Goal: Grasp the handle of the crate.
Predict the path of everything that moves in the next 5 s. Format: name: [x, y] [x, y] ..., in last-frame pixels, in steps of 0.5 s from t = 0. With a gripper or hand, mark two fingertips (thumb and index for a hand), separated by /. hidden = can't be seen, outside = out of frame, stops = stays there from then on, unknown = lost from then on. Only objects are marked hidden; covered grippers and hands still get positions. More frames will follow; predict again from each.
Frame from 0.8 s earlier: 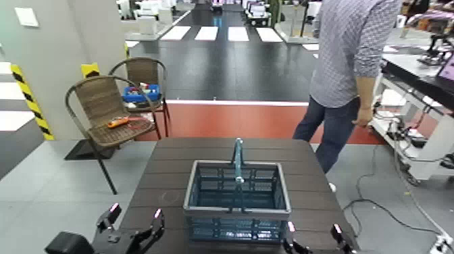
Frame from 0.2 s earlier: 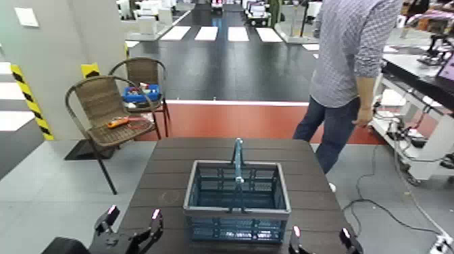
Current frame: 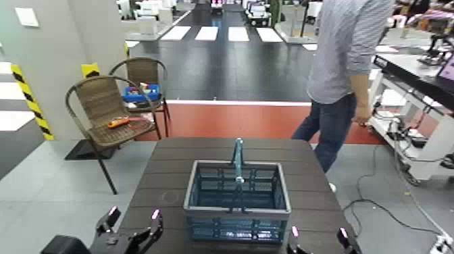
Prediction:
green coffee cup with white lid: hidden [375, 36] [312, 33] [250, 29] [217, 39] [202, 41] [204, 38] [213, 34] [228, 31] [235, 29] [229, 29]
left gripper: [116, 209]/[157, 211] [145, 192]/[177, 194] [172, 182]/[196, 182] [198, 172]/[216, 170] [211, 162]/[225, 158] [223, 158]/[237, 155] [230, 158]/[244, 156] [235, 157]/[249, 156] [239, 159]/[247, 159] [242, 162]/[246, 163] [241, 166]/[245, 167]
right gripper: [294, 228]/[342, 230] [292, 228]/[339, 229] [289, 226]/[336, 228] [287, 225]/[333, 227] [285, 223]/[331, 225] [284, 222]/[330, 224] [283, 221]/[328, 223] [282, 220]/[327, 222] [282, 220]/[327, 222] [283, 221]/[328, 223] [286, 222]/[331, 224]
hand on the left: [367, 119]/[362, 126] [289, 93]/[284, 99] [250, 83]/[247, 88] [211, 74]/[210, 78] [208, 82]/[205, 86] [182, 89]/[179, 94] [158, 99]/[156, 105] [155, 105]/[153, 112] [178, 51]/[176, 51] [191, 10]/[189, 6] outside
hand on the right: outside [370, 32]/[379, 33] [310, 27]/[311, 28] [250, 21]/[243, 23] [217, 32]/[209, 33] [201, 33]/[193, 34] [206, 29]/[202, 32] [217, 25]/[216, 28] [231, 23]/[232, 25] [238, 22]/[239, 24] [232, 21]/[232, 24]

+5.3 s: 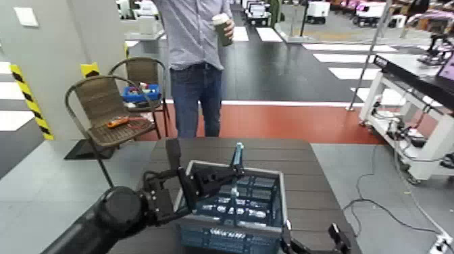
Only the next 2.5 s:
blue plastic crate with handle: [232, 208] [223, 225] [224, 237] [223, 241] [227, 244] [229, 245]
green coffee cup with white lid: [223, 30] [209, 34] [218, 39] [251, 45] [265, 49] [269, 49]
left gripper: [240, 170]/[243, 171] [240, 188]/[243, 190] [243, 200]/[247, 202] [246, 204]/[250, 207] stops
hand on the left: outside outside outside outside [199, 103]/[197, 109] [186, 109]/[184, 115]
hand on the right: [226, 21]/[225, 25] [213, 25]/[210, 29] [222, 30]/[219, 34] [256, 35]/[252, 39] [271, 39]/[267, 44] [274, 40]/[271, 44]

